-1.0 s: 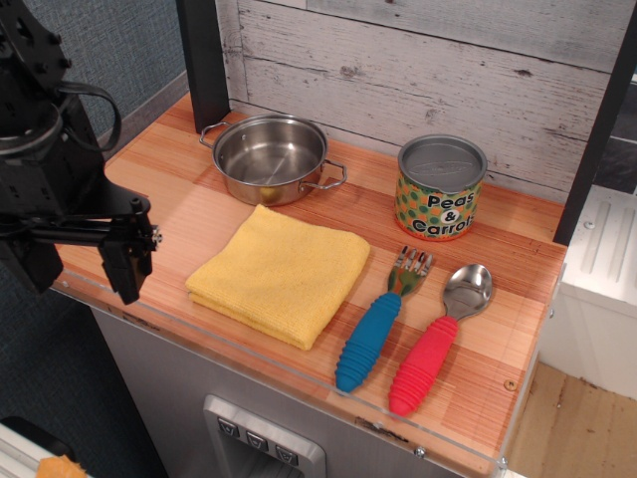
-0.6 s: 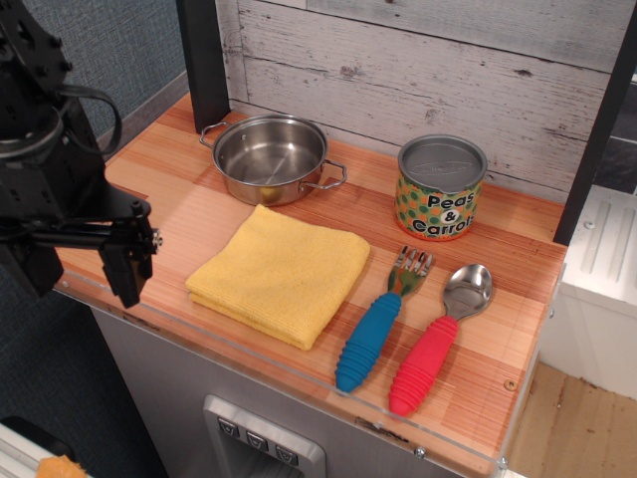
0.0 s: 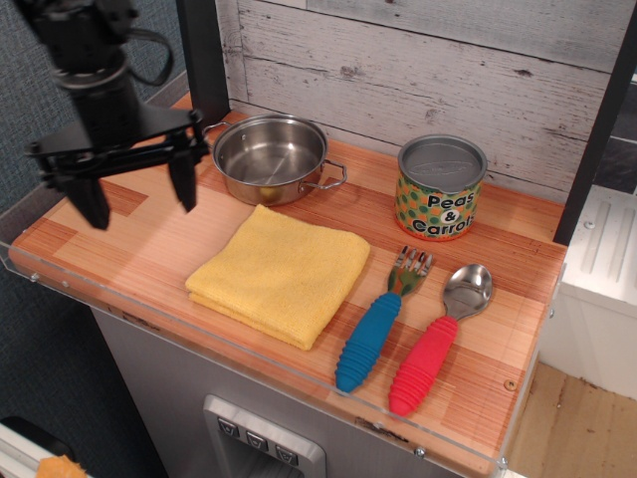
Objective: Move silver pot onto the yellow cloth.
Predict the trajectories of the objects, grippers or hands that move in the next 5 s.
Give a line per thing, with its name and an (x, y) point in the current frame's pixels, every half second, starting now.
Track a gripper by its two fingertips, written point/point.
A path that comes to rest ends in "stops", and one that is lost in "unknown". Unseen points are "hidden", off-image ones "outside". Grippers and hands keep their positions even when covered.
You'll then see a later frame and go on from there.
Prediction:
silver pot: (272, 160) (272, 160) (272, 160) (272, 160) (275, 160) (272, 155) (259, 155) (257, 181) (265, 216) (278, 242) (279, 254)
black robot gripper: (102, 228)/(189, 210) (154, 197)/(225, 171) (196, 188)/(258, 163) (212, 202)/(266, 181) (220, 194)/(245, 183) (217, 188)/(231, 180) (199, 189)/(215, 181) (191, 210)/(209, 204) (193, 237)/(212, 233) (207, 258)/(225, 256) (206, 266)/(230, 265)

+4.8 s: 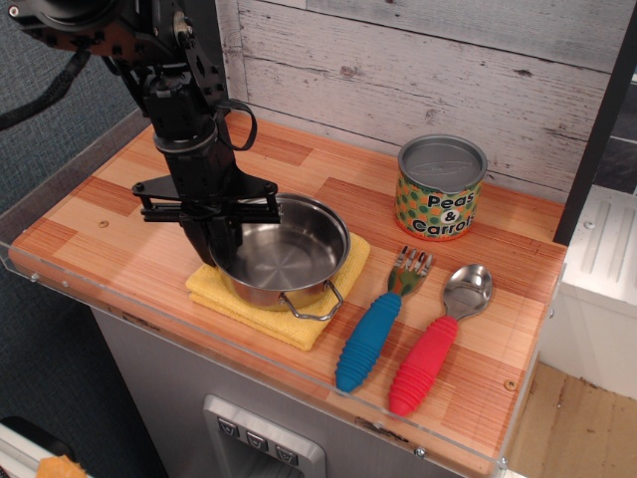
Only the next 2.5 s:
black robot gripper: (211, 266)/(228, 264) (199, 267)/(232, 266) (176, 244)/(248, 246) (171, 212)/(250, 220) (205, 184)/(283, 195) (232, 161)/(311, 174)

